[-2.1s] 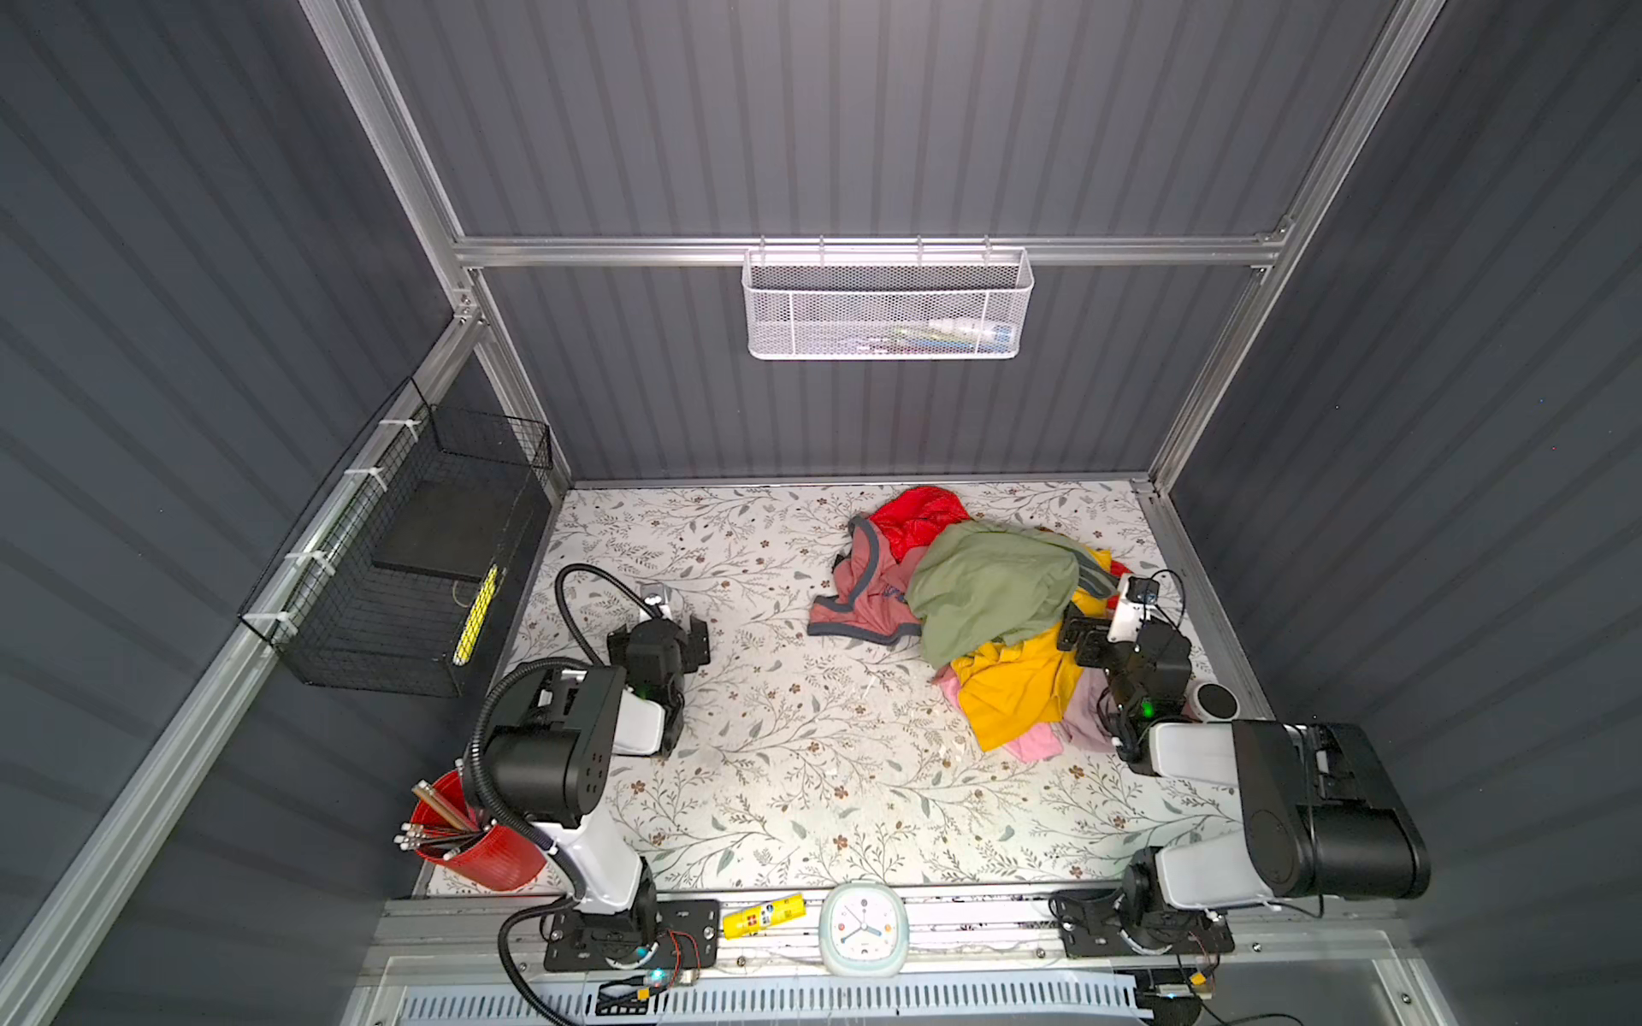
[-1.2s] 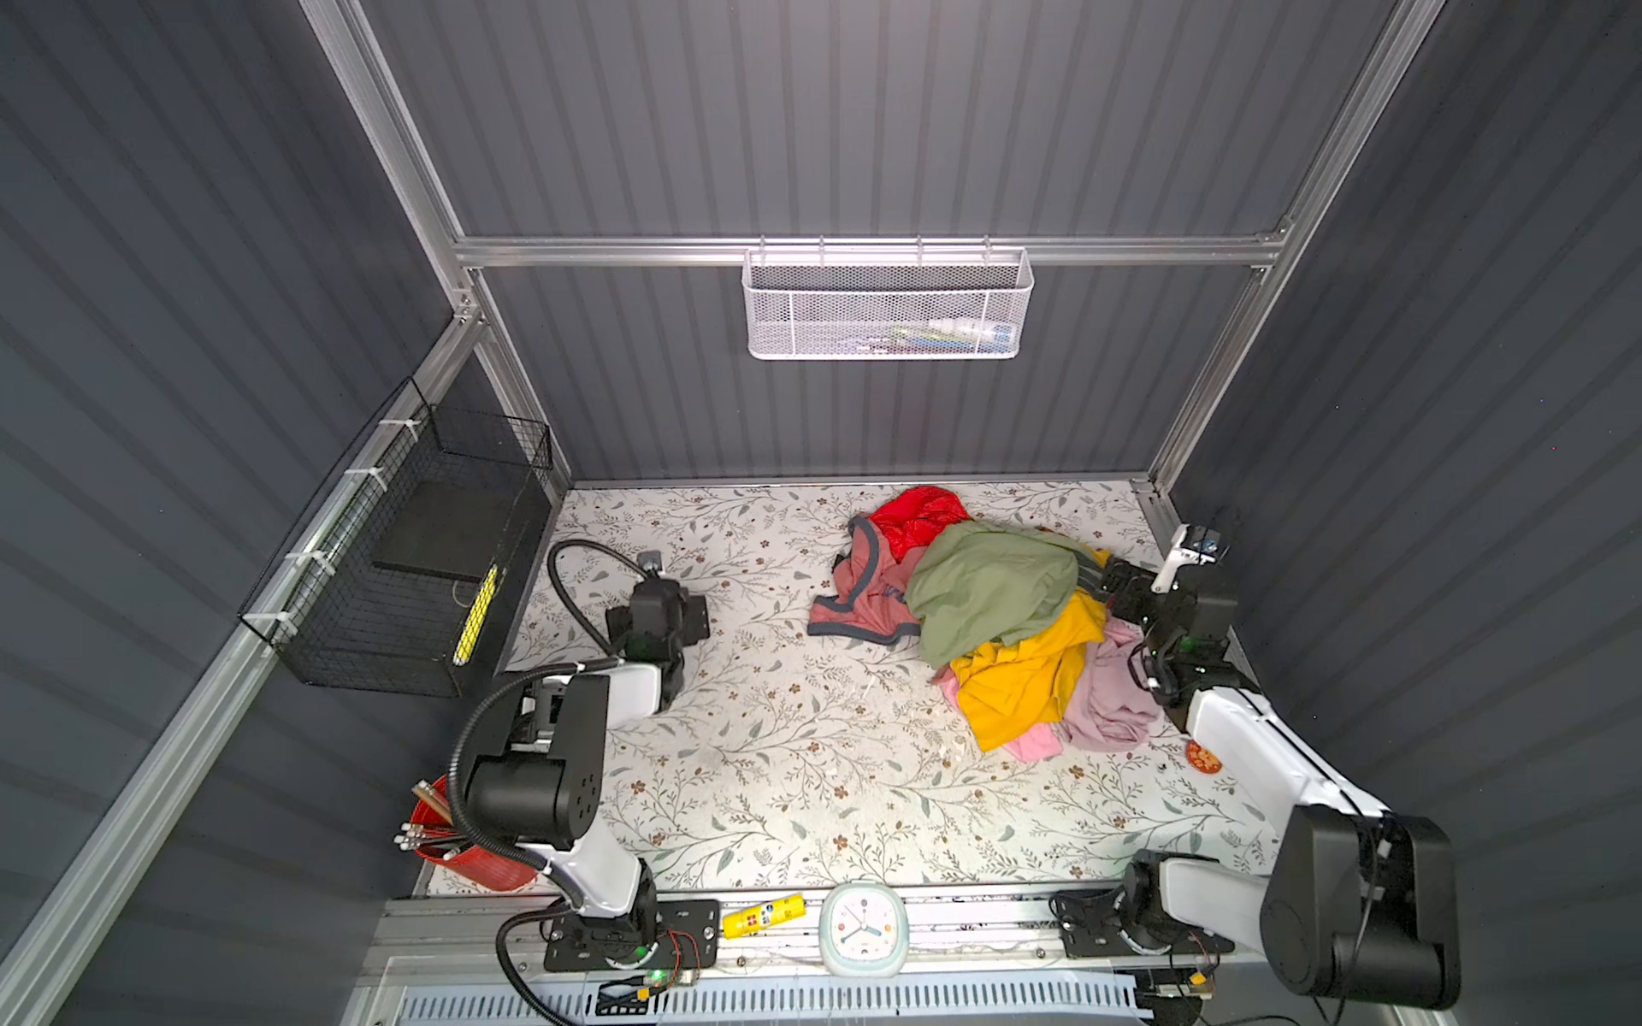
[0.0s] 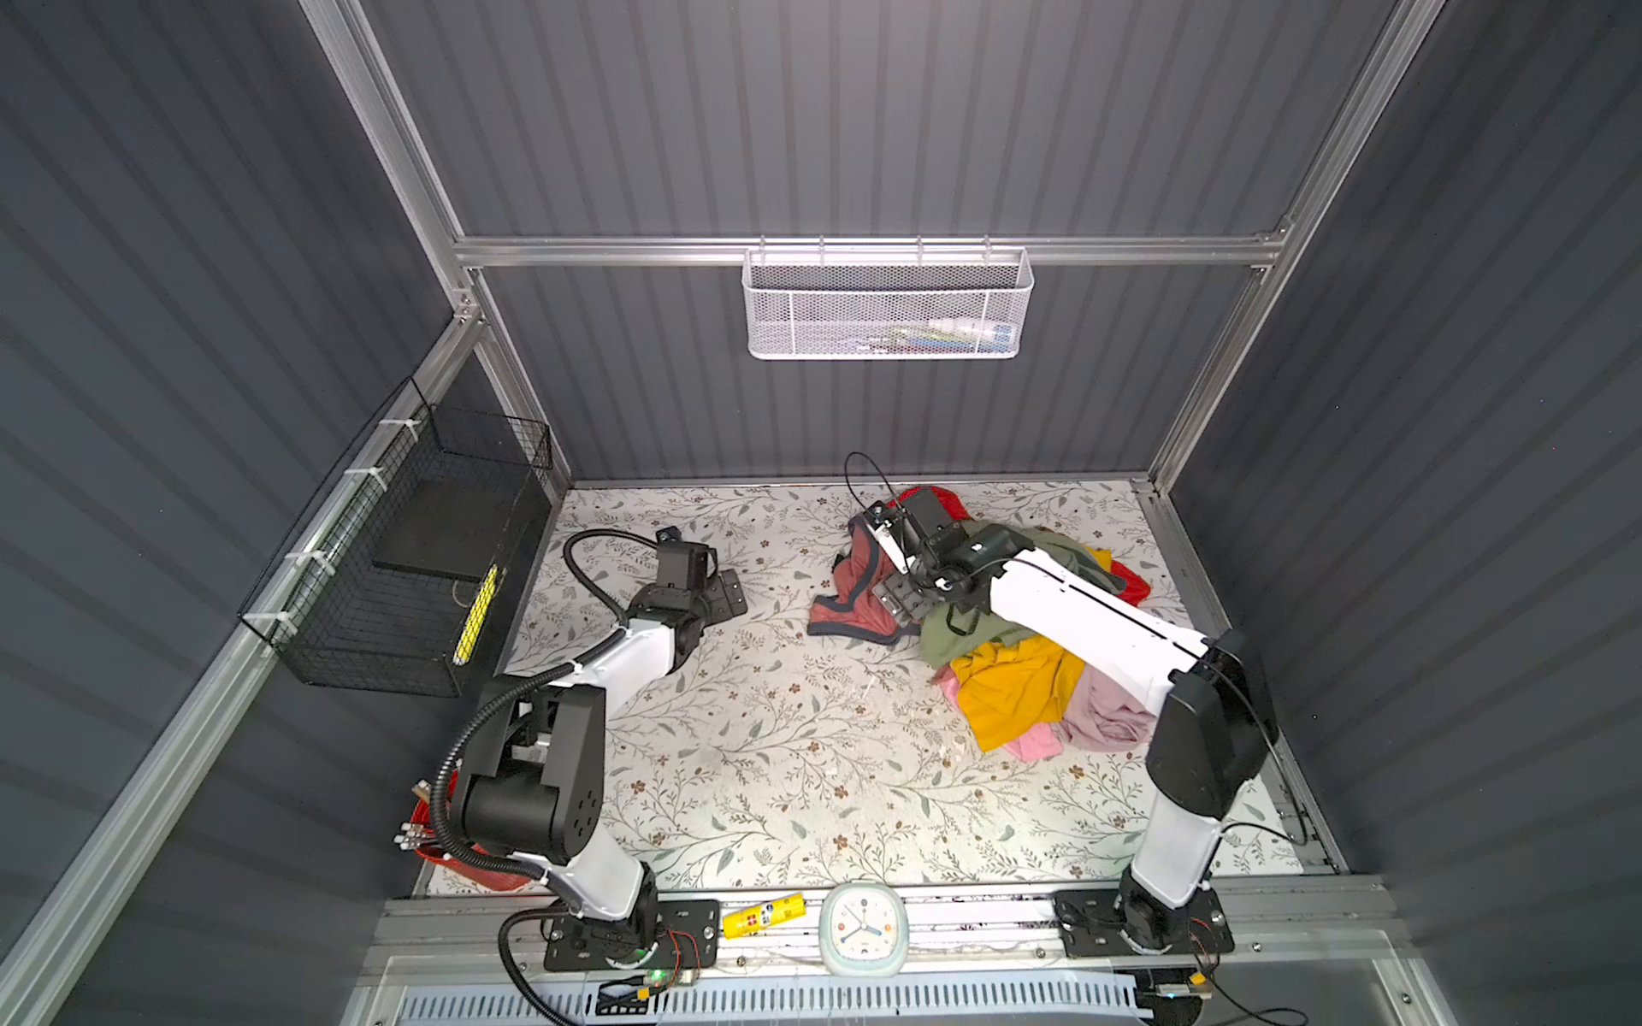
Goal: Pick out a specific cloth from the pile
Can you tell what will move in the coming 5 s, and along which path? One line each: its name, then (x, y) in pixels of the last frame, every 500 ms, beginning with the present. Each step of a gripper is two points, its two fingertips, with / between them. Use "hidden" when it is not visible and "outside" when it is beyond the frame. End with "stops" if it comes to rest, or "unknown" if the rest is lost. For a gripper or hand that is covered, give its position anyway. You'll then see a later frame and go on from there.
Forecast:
dusty red cloth with grey trim: (877, 587) (877, 587) (877, 587) (877, 587) (877, 587) (877, 587) (883, 589) (901, 588) (924, 587) (937, 589) (939, 592)
olive green cloth: (995, 582) (995, 580) (995, 578) (995, 577) (995, 577) (998, 574) (1005, 560) (999, 546) (991, 544) (988, 548) (986, 557)
left gripper: (729, 572)/(744, 608) (729, 581)/(742, 620) (730, 589)/(742, 629) (733, 593)/(743, 631) (734, 591)/(745, 630) (743, 589)/(754, 627) (767, 587)/(772, 626) (814, 582)/(815, 621) (892, 583)/(882, 621) (964, 586)/(941, 623) (999, 560)/(971, 598)
right gripper: (900, 623)/(875, 593) (926, 695)/(893, 669) (929, 734)/(893, 711) (924, 734)/(888, 709) (927, 721)/(893, 696) (935, 694)/(906, 670) (959, 628)/(944, 611) (991, 570)/(982, 555) (1022, 529)/(1017, 514) (1019, 519)/(1016, 503) (1008, 525)/(1006, 509)

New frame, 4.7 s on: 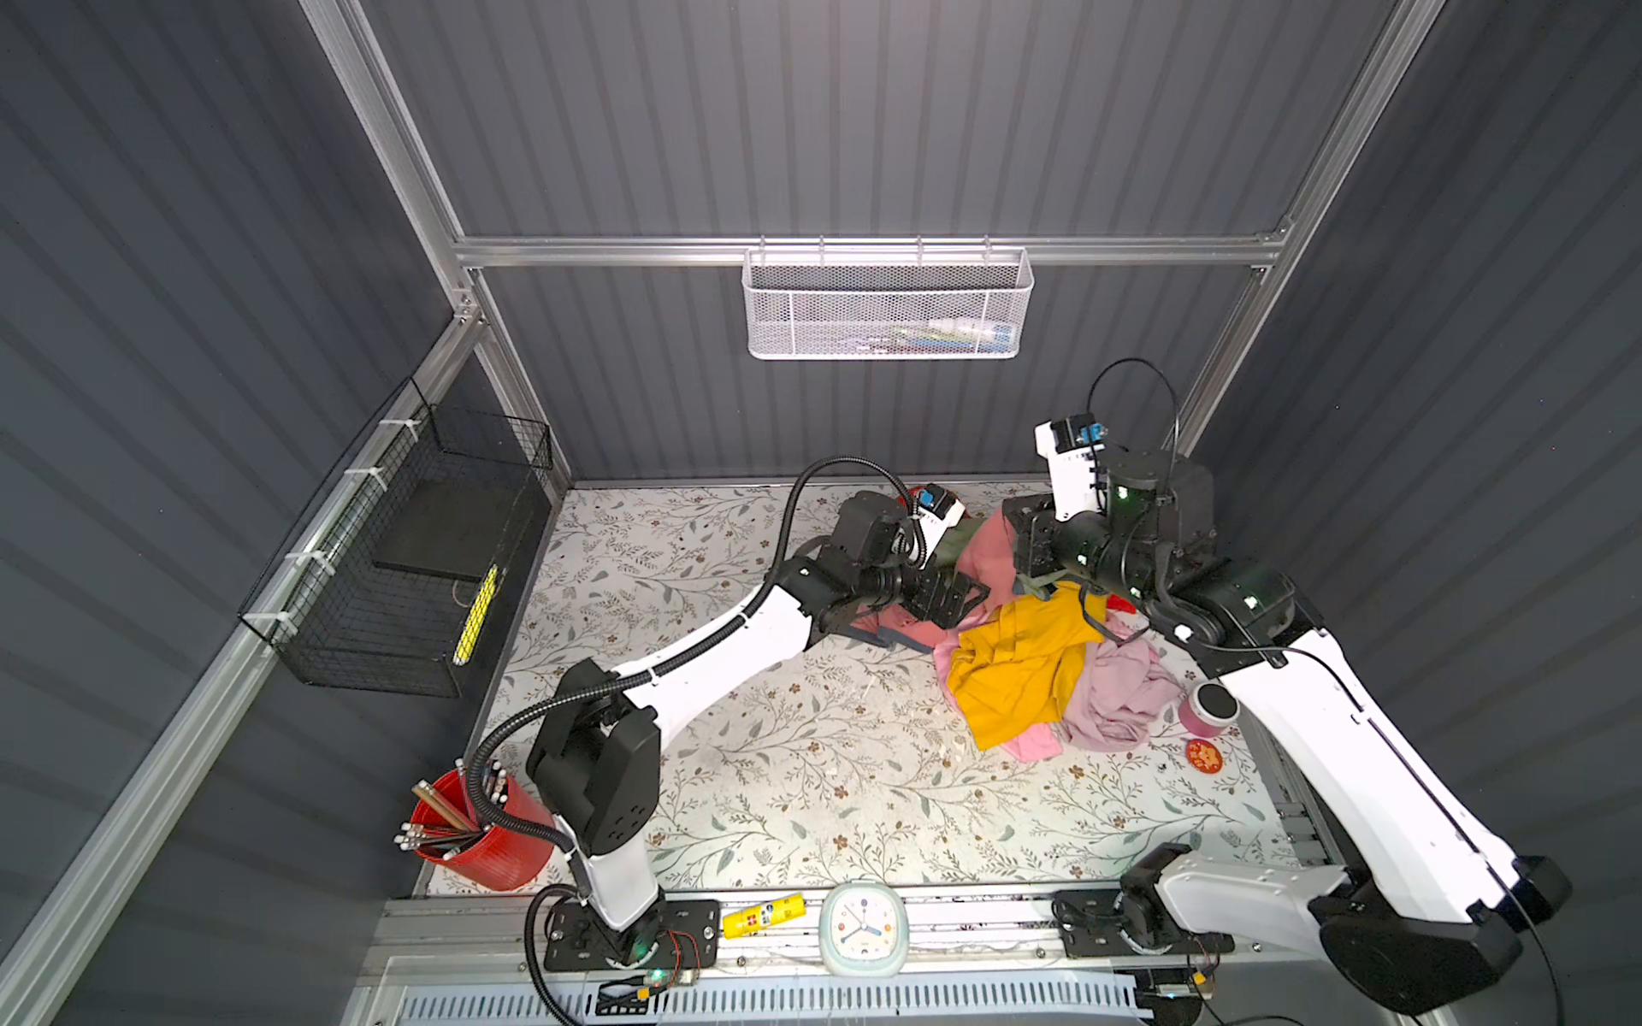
dusty red cloth with grey trim: (939, 590) (939, 593) (940, 592) (943, 588) (944, 575) (926, 536) (895, 506) (866, 505) (828, 490) (785, 500) (744, 572)
olive green cloth: (988, 549) (985, 561) (987, 568) (994, 571) (1000, 572) (999, 567) (991, 573) (984, 586) (978, 589) (966, 592) (952, 597)
left gripper: (985, 587)/(960, 623) (1003, 550)/(976, 588) (1003, 545)/(978, 577) (1001, 538)/(980, 564) (1005, 511)/(986, 535) (968, 452)/(957, 480) (909, 392)/(907, 427) (875, 360)/(877, 393) (834, 340)/(838, 364) (771, 329)/(788, 340) (757, 400)/(777, 406)
right gripper: (1008, 521)/(1006, 505) (1008, 530)/(1006, 515) (1009, 555)/(1012, 536) (1028, 597)/(1041, 564) (1015, 624)/(1034, 594) stops

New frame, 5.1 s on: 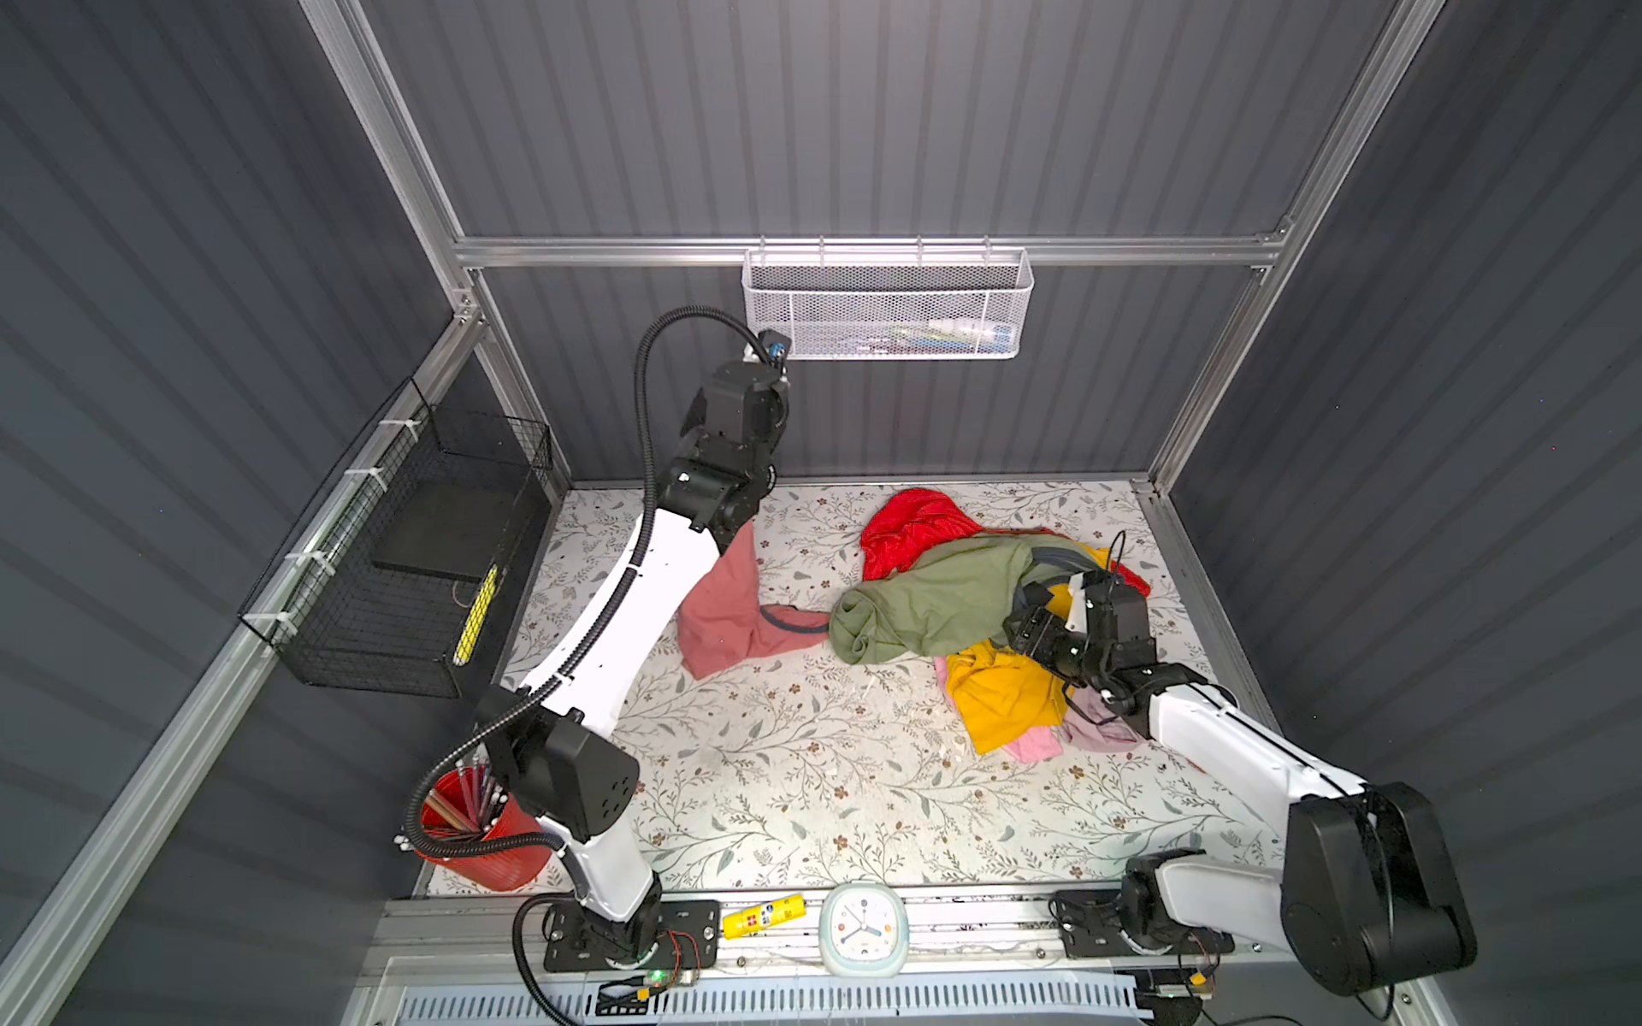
dusty red cloth with grey trim: (736, 587) (750, 607) (762, 628) (762, 636) (762, 646) (759, 641) (747, 631) (766, 525) (695, 542) (690, 569) (703, 586)
left gripper: (754, 416)/(775, 421) (780, 527)/(786, 536) (780, 641)/(767, 656) (806, 635)/(792, 657) (826, 628)/(811, 652) (826, 639)/(811, 662) (783, 613)/(770, 634) (754, 479)/(755, 499) (666, 493)/(668, 514) (677, 521)/(680, 544) (710, 550)/(709, 574)
right gripper: (1003, 628)/(1031, 590) (1001, 632)/(1030, 593) (998, 639)/(1026, 598) (1004, 642)/(1030, 602) (1011, 649)/(1031, 610) (1016, 652)/(1031, 616) (1019, 652)/(1034, 616) (1028, 649)/(1041, 613) stops

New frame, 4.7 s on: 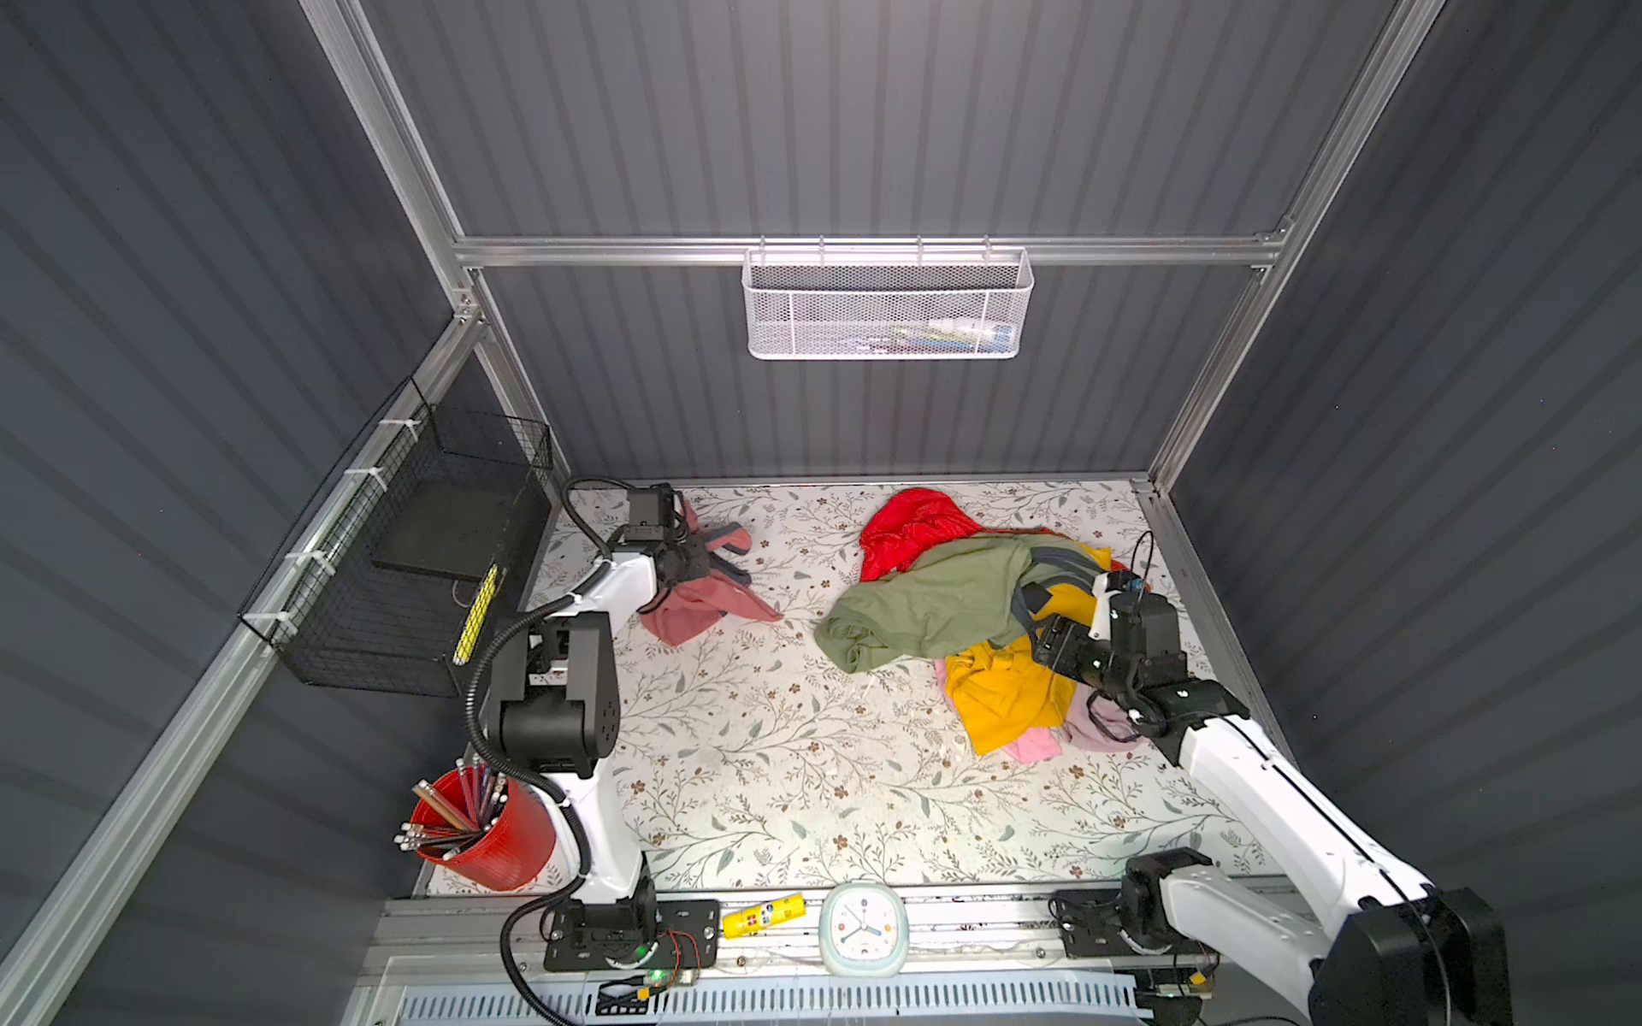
dusty red cloth with grey trim: (703, 580) (703, 591) (701, 597) (690, 587) (681, 575) (677, 563) stops
left gripper: (706, 544)/(706, 567) (713, 555)/(711, 580) (723, 540)/(722, 573) (743, 572)/(740, 608) (747, 585)/(742, 620) (746, 571)/(741, 605) (751, 558)/(747, 592) (758, 559)/(756, 593) (754, 556)/(755, 594) (736, 564)/(740, 605) (667, 601)/(716, 615)

